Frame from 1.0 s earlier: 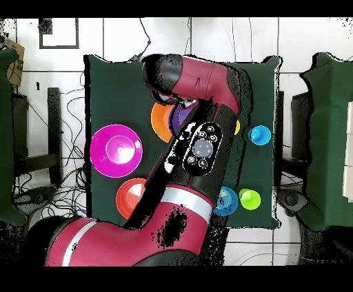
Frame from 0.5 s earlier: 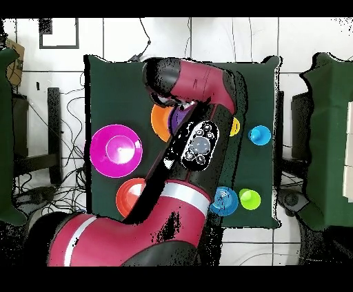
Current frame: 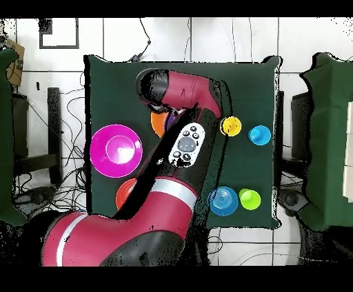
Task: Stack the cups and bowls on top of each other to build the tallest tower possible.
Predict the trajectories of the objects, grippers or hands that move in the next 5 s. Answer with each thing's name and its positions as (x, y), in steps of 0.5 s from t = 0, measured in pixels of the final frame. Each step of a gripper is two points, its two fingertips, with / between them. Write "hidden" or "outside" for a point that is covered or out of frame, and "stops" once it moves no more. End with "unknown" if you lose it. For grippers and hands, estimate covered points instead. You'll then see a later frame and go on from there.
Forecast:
gripper: (184, 104)/(184, 104) (179, 105)/(179, 105) (180, 106)/(180, 106) (184, 109)/(184, 109) (185, 113)/(185, 113) (184, 113)/(184, 113) (183, 113)/(183, 113) (182, 114)/(182, 114) (181, 114)/(181, 114) (176, 111)/(183, 117) (174, 111)/(181, 117)

